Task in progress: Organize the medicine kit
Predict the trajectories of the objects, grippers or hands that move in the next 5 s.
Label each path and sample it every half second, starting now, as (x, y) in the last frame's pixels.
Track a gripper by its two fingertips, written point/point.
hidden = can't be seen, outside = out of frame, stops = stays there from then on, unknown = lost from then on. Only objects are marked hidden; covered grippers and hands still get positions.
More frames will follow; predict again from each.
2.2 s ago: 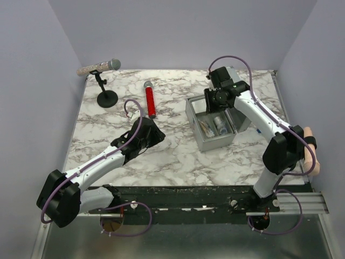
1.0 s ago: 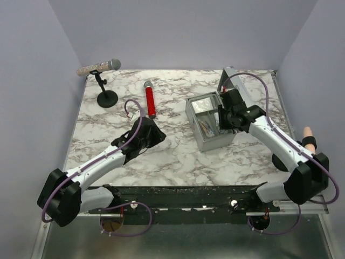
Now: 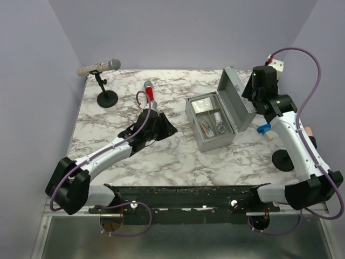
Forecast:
silver metal medicine case: (220, 113) (218, 113) (216, 114) (216, 116) (216, 118) stops
robot's left gripper: (170, 132)/(177, 130) (177, 132)/(183, 130) (187, 123)/(194, 121) (197, 119)/(203, 117) (201, 121)/(207, 119) (168, 131)/(176, 129) (166, 125)/(177, 121) (178, 123)/(182, 118) (191, 123)/(194, 118) (196, 124)/(199, 119) (196, 124)/(199, 120)
robot's right gripper: (248, 90)/(259, 94) (237, 89)/(247, 93) (227, 93)/(236, 96) (219, 99)/(228, 102) (215, 106)/(224, 108) (220, 114)/(229, 116) (225, 100)/(238, 104) (218, 101)/(229, 105) (216, 102)/(226, 106) stops

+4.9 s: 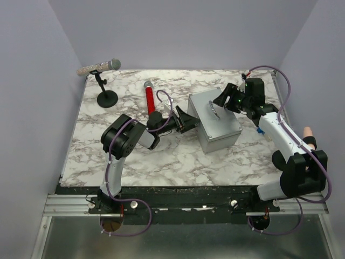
robot's left gripper: (196, 124)/(199, 120) (196, 124)/(199, 120) (194, 126)/(198, 122) (194, 125)/(197, 121) (195, 121)/(197, 118) (196, 119)/(198, 116) stops

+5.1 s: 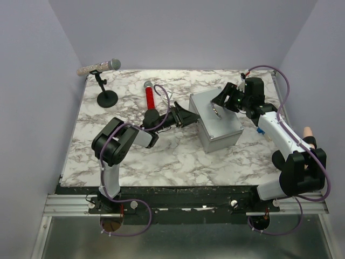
silver metal medicine case: (216, 120) (216, 120) (216, 120) (216, 120) (214, 121) (213, 122) (213, 122) (208, 125) (199, 133) (196, 138) (196, 138)
robot's left gripper: (197, 118)/(199, 115) (197, 119)/(199, 116) (191, 125)/(194, 121) (188, 123)/(191, 119) (181, 124)/(184, 123) (174, 125)/(179, 125) (166, 129)/(174, 130) (162, 139)/(169, 140) (160, 140)/(168, 140) (155, 142)/(164, 140) (158, 143)/(167, 143)
robot's right gripper: (213, 101)/(223, 105) (213, 101)/(223, 105) (213, 101)/(222, 105) (211, 99)/(222, 102) (200, 95)/(209, 94) (193, 105)/(204, 103) (216, 87)/(228, 90) (204, 94)/(213, 95) (180, 112)/(186, 108) (195, 116)/(202, 112) (201, 152)/(201, 152)

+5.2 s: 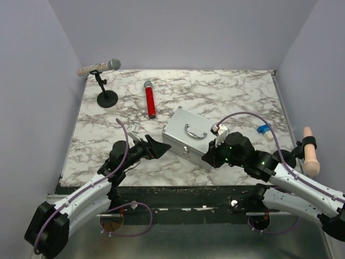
silver metal medicine case: (196, 138) (197, 135) (198, 134) (199, 134) stops
robot's left gripper: (161, 145)/(170, 145) (177, 146)/(185, 148) (186, 145)/(193, 148) (189, 146)/(196, 149) (190, 151)/(197, 152) (193, 148)/(200, 149) (194, 151)/(200, 153) (192, 148)/(199, 150) (191, 144)/(198, 147) stops
robot's right gripper: (203, 156)/(203, 156) (210, 156)/(213, 155) (204, 136)/(211, 133) (214, 116)/(225, 116) (214, 119)/(225, 119) (213, 122)/(223, 122) stops

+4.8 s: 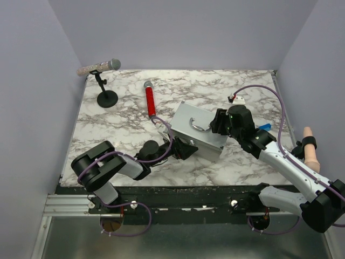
robot's left gripper: (190, 144)/(198, 147) (190, 144)/(198, 147) (192, 145)/(200, 149) (192, 145)/(200, 149) (194, 146)/(202, 151) (194, 147)/(201, 152) (194, 149)/(201, 154) (195, 148)/(202, 154) (196, 146)/(202, 152) (196, 144)/(203, 150) (196, 143)/(204, 149)

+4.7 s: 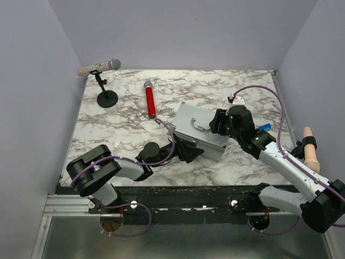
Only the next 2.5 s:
robot's left gripper: (196, 144)/(204, 150) (197, 142)/(205, 148) (197, 142)/(205, 148) (196, 144)/(204, 149) (192, 146)/(200, 152) (157, 138)/(170, 138)
robot's right gripper: (211, 123)/(221, 123) (211, 123)/(221, 123) (211, 123)/(221, 123) (211, 123)/(221, 123) (211, 123)/(221, 123) (218, 125)/(230, 125)

